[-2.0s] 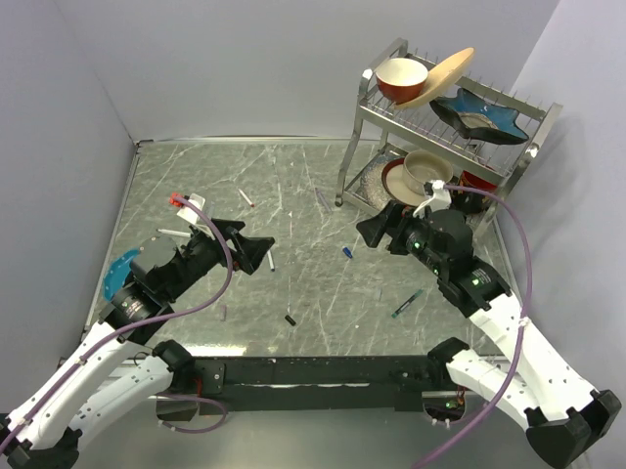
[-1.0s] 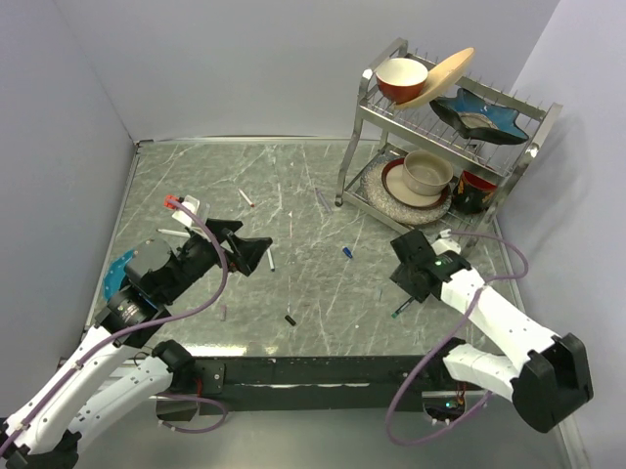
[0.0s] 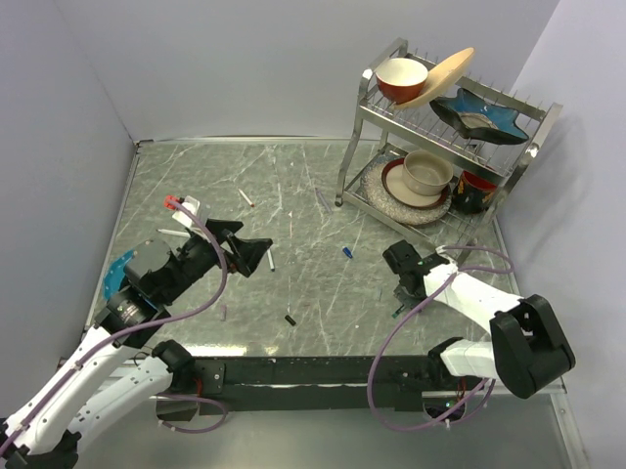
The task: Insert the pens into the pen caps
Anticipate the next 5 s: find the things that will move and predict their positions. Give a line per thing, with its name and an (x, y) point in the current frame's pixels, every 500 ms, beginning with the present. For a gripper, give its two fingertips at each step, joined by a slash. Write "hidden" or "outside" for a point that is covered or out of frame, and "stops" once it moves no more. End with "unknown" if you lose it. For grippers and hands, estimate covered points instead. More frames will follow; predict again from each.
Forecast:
green pen: (407, 303) (399, 295) (359, 267) (326, 275) (323, 276) (319, 273) (322, 271) (349, 262) (377, 254) (399, 255) (413, 258)
robot's left gripper: (242, 223)/(271, 239) (243, 225)/(271, 239) (276, 236)/(291, 239) (307, 250)/(318, 253) (325, 263)/(326, 263) (323, 257)/(323, 257) (316, 255)/(327, 259) (283, 251)/(308, 251) (308, 267)/(333, 270) (364, 278)/(384, 285) (380, 287)/(391, 291)
robot's right gripper: (407, 301)/(411, 305) (408, 293)/(408, 293) (352, 268)/(352, 268) (324, 277)/(324, 277) (320, 278)/(321, 278) (317, 291)/(323, 286) (318, 292)/(318, 292) (344, 281)/(344, 281) (367, 273)/(367, 273) (385, 274)/(385, 274) (397, 276)/(397, 276)

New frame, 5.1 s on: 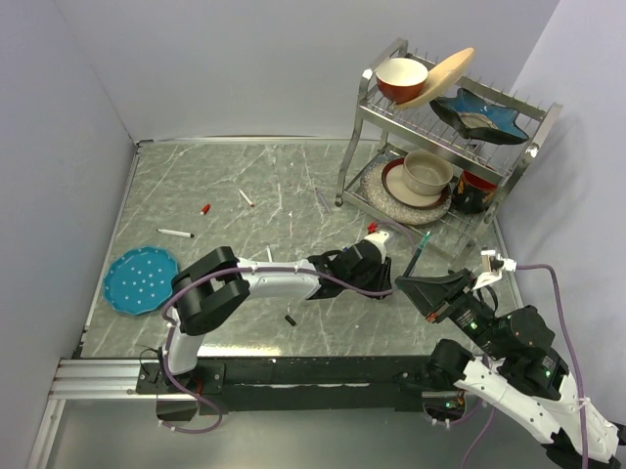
green pen: (415, 259) (416, 259) (419, 258) (417, 258) (416, 259) (420, 260) (428, 260) (433, 260) (435, 260) (438, 262) (443, 262)
robot's left gripper: (384, 288)/(392, 291) (387, 298)/(387, 298) (374, 289)/(374, 289) (346, 278)/(346, 278) (330, 281)/(330, 281) (329, 270)/(332, 269) (347, 279)/(347, 279) (336, 274)/(336, 274) (321, 262)/(325, 259) (332, 258)/(341, 252) (332, 268)/(339, 262)
robot's right gripper: (397, 277)/(397, 277) (398, 277)/(398, 277) (400, 276)/(400, 276) (400, 277)/(400, 277) (398, 277)/(398, 277) (398, 280)/(398, 280) (414, 278)/(414, 278) (415, 278)/(415, 278) (415, 278)/(415, 278) (419, 279)/(419, 279) (425, 278)/(425, 278)

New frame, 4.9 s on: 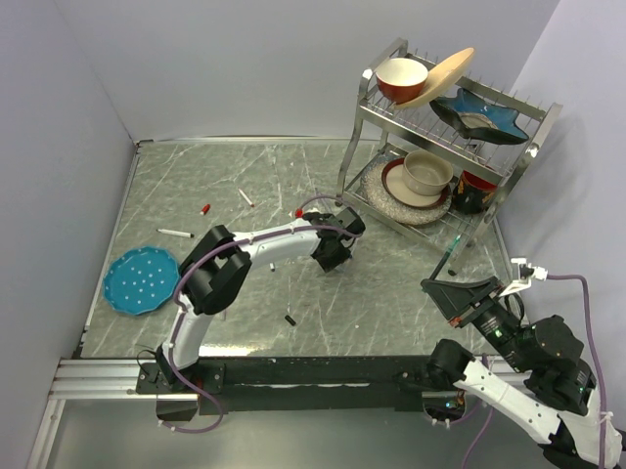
green pen: (442, 262) (448, 263) (453, 265) (422, 271) (375, 285) (342, 293) (321, 296) (313, 299) (310, 295) (311, 291) (313, 288)
robot's left gripper: (332, 267)/(340, 262) (333, 268)/(339, 263) (331, 267)/(332, 266) (303, 282)/(304, 281) (293, 288)/(294, 288) (301, 259)/(302, 258) (298, 254)/(299, 254) (299, 254)/(300, 254) (300, 258)/(301, 258) (304, 261)/(305, 261) (296, 268)/(306, 267)
robot's right gripper: (424, 279)/(424, 279) (429, 279)/(429, 279) (435, 280)/(435, 280) (411, 287)/(411, 287) (365, 300)/(365, 300) (340, 311)/(340, 311) (320, 316)/(320, 316) (312, 320)/(312, 320) (310, 315)/(310, 315) (311, 312)/(311, 312) (313, 308)/(313, 308)

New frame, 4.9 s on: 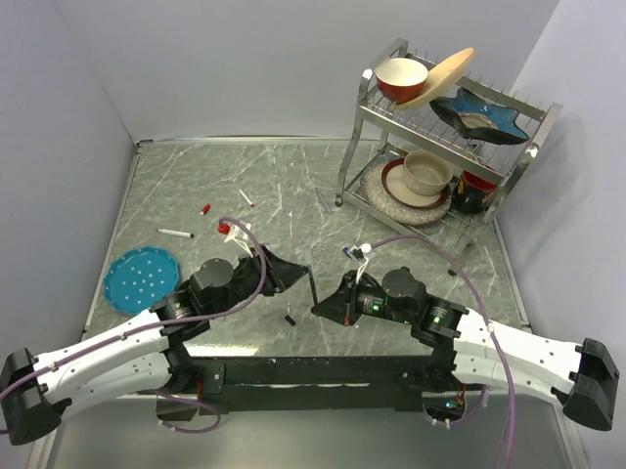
green pen: (313, 287) (311, 290) (309, 292) (308, 293) (307, 294) (309, 287) (306, 271) (310, 270) (318, 284) (328, 296) (327, 305)
clear greenish pen cap: (309, 261) (307, 263) (304, 266) (302, 267) (301, 267) (301, 262) (294, 248) (303, 247) (314, 262) (327, 275) (326, 285)
robot's left gripper: (299, 268)/(306, 267) (297, 256)/(309, 256) (299, 256)/(311, 256) (298, 256)/(310, 257) (302, 257)/(304, 257) (304, 255)/(305, 255) (294, 242)/(294, 242) (303, 240)/(304, 240) (307, 251)/(309, 250) (329, 265)/(331, 265) (324, 276)/(326, 276)
robot's right gripper: (313, 308)/(313, 308) (312, 311)/(312, 311) (310, 315)/(310, 315) (309, 316)/(309, 316) (308, 316)/(308, 316) (313, 308)/(313, 308) (315, 287)/(315, 287) (314, 291)/(314, 290) (339, 296)/(349, 288) (355, 297)/(370, 290) (359, 297)/(374, 290)

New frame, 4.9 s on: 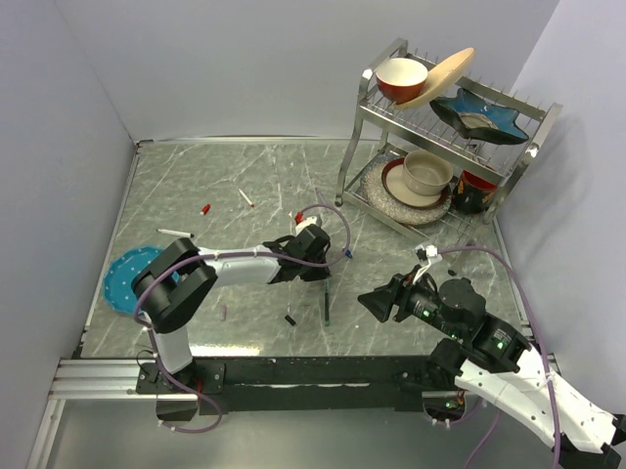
robot's left gripper: (327, 274)/(329, 274) (316, 276)/(327, 273) (290, 255)/(320, 246) (247, 265)/(276, 256) (233, 268)/(264, 263) (231, 270)/(261, 265) (226, 270)/(256, 265) (226, 270)/(256, 264) (227, 270)/(257, 264) (228, 268)/(256, 261) (235, 275)/(262, 266)
robot's right gripper: (358, 296)/(374, 290) (360, 295)/(375, 288) (352, 252)/(369, 249) (329, 214)/(347, 211) (314, 202)/(325, 198) (311, 202)/(322, 197) (317, 203)/(327, 199) (322, 205)/(331, 201) (321, 209)/(329, 206) (323, 210)/(323, 210) (314, 244)/(314, 244)

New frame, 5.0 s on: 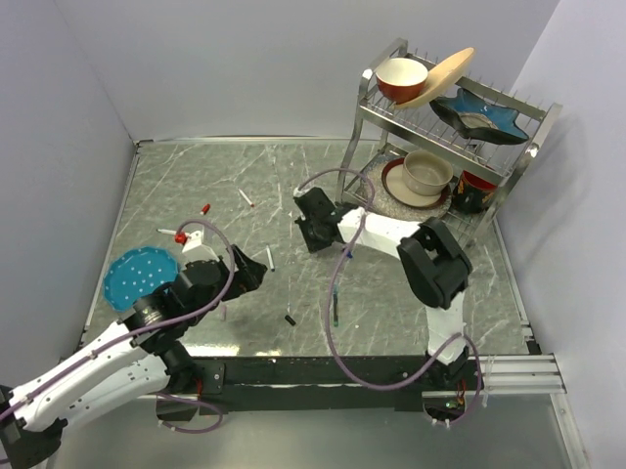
purple pen: hidden hidden (293, 257) (294, 270) (301, 271) (311, 265) (320, 263) (329, 262) stops
robot's left gripper: (236, 275)/(264, 266) (255, 273)/(281, 263) (274, 254)/(293, 247) (297, 253)/(298, 253) (295, 260)/(310, 259) (256, 261)/(262, 258) (227, 295)/(227, 295) (228, 313)/(231, 290) (223, 318)/(227, 292) (217, 317)/(221, 292) (213, 317)/(217, 294)
robot's right gripper: (313, 247)/(313, 247) (307, 259)/(307, 259) (297, 272)/(297, 272) (294, 284)/(299, 281) (297, 288)/(297, 288) (312, 279)/(313, 279) (320, 277)/(322, 276) (325, 279)/(326, 278) stops

